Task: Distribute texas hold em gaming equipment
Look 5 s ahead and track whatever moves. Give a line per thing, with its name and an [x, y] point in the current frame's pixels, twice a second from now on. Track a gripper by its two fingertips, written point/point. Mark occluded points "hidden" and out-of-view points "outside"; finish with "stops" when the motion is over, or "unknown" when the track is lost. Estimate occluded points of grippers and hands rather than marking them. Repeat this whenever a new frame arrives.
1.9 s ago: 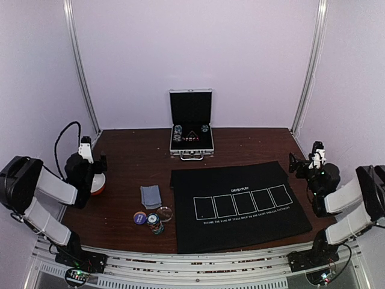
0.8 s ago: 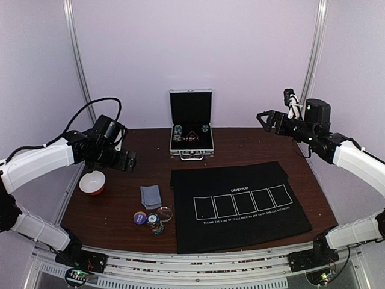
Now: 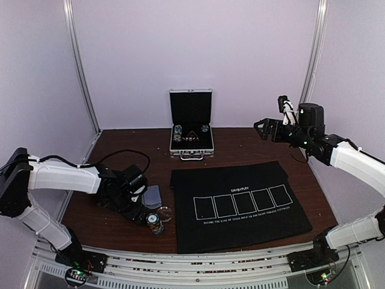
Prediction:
left gripper: [141, 224]/[148, 215] [141, 224]/[147, 216] [138, 220]/[144, 212] [135, 218]/[140, 210] [133, 216]/[137, 208] [131, 214]/[136, 207] [129, 212]/[134, 204] [132, 207]/[135, 197] [134, 196]/[137, 186] stops
right gripper: [263, 139]/[254, 125] [263, 140]/[254, 125] [263, 140]/[254, 126] [263, 140]/[254, 126] [263, 140]/[254, 126] [263, 140]/[254, 126] [263, 140]/[254, 126] [259, 143]/[250, 128] [200, 190]/[188, 181] [178, 210]/[170, 199] [167, 220]/[161, 208]

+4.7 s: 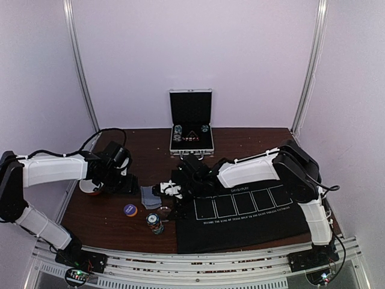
clear round dealer button: [164, 214] [164, 214] [164, 214] [165, 212] [174, 201] [204, 169] [219, 169] [232, 173] [236, 175] stops
left gripper: [135, 194]/[137, 184] [135, 194]/[137, 184] [135, 194]/[137, 184] [135, 194]/[137, 184] [135, 194]/[137, 184] [135, 193]/[137, 183] [134, 198]/[136, 188] [132, 204]/[136, 194] [131, 207]/[135, 198] [129, 210]/[134, 202] [129, 211]/[134, 204]
right gripper: [169, 219]/[162, 207] [165, 222]/[160, 208] [165, 220]/[161, 208] [166, 218]/[163, 207] [176, 207]/[173, 198] [205, 176]/[201, 171] [220, 175]/[214, 168] [232, 177]/[226, 169] [236, 176]/[229, 168] [235, 175]/[229, 166] [235, 174]/[229, 165]

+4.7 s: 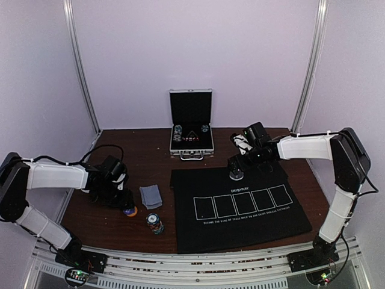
left gripper: [128, 211]/[134, 204] [129, 211]/[135, 204] [130, 211]/[136, 205] [131, 214]/[137, 207] [129, 213]/[135, 207] [126, 212]/[132, 206] [123, 208]/[127, 201] [119, 204]/[123, 197] [123, 210]/[129, 204] [125, 213]/[131, 207] [125, 213]/[131, 207]
right gripper: [235, 174]/[229, 165] [235, 173]/[229, 164] [235, 173]/[229, 164] [235, 173]/[229, 164] [235, 172]/[229, 163] [236, 171]/[229, 162] [231, 169]/[222, 160] [220, 164]/[209, 154] [216, 169]/[205, 160] stops

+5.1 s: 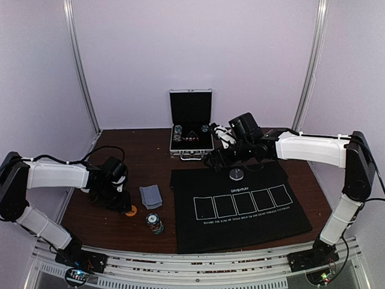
purple small blind button: [124, 208] [124, 208] [124, 208] [123, 208] [124, 210] [124, 210] [121, 209] [119, 197] [128, 152] [158, 118] [177, 126]
left gripper: [125, 213]/[131, 207] [124, 211]/[129, 205] [125, 203]/[130, 198] [126, 209]/[132, 206] [124, 212]/[130, 209] [124, 208]/[128, 206] [121, 206]/[124, 204] [119, 195]/[122, 193] [126, 151]/[128, 147] [154, 115]/[155, 111] [157, 119]/[158, 114]
right gripper: [215, 171]/[203, 162] [217, 172]/[205, 163] [217, 172]/[205, 163] [217, 172]/[205, 163] [217, 173]/[204, 164] [217, 173]/[204, 164] [217, 173]/[204, 164] [216, 171]/[204, 162] [215, 160]/[202, 149] [175, 120]/[174, 115] [177, 127]/[177, 123]

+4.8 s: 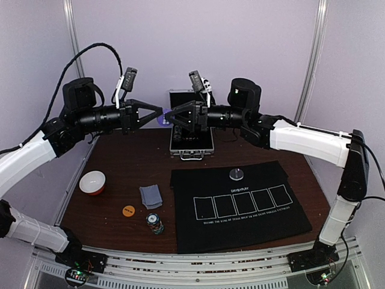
purple small blind button: [165, 117] [192, 138] [218, 158] [240, 178] [256, 195] [273, 213] [283, 224] stops
left gripper: [162, 113]/[162, 110] [150, 127]/[152, 120] [138, 142]/[142, 130] [131, 151]/[137, 137] [130, 153]/[135, 139] [129, 156]/[134, 142] [128, 157]/[134, 143] [128, 173]/[133, 160] [127, 189]/[132, 177] [129, 202]/[135, 195] [132, 216]/[139, 212]
right gripper: [165, 117]/[165, 114] [193, 138]/[191, 134] [220, 159]/[217, 155] [241, 179]/[239, 174] [257, 197]/[256, 192] [273, 215]/[274, 211] [281, 227]/[284, 222] [264, 218]/[261, 210] [247, 210]/[239, 199] [248, 207]/[241, 196] [249, 204]/[242, 193]

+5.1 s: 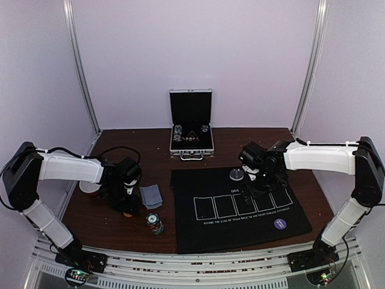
orange big blind button: [128, 211] [128, 210] [129, 210] [132, 208] [135, 207] [134, 207] [134, 213] [135, 228] [136, 242] [139, 250] [142, 255]
left gripper: [131, 214]/[138, 211] [128, 212]/[135, 210] [127, 210]/[133, 208] [129, 209]/[136, 206] [133, 208]/[140, 205] [134, 209]/[141, 205] [134, 216]/[141, 211] [134, 232]/[140, 226] [134, 247]/[140, 241] [136, 253]/[142, 247] [138, 256]/[144, 250]
right gripper: [249, 204]/[242, 193] [249, 203]/[242, 193] [248, 203]/[241, 193] [248, 203]/[241, 192] [247, 203]/[240, 193] [247, 204]/[239, 193] [246, 205]/[238, 194] [246, 208]/[237, 197] [246, 211]/[235, 199] [234, 220]/[222, 207] [219, 231]/[206, 217]

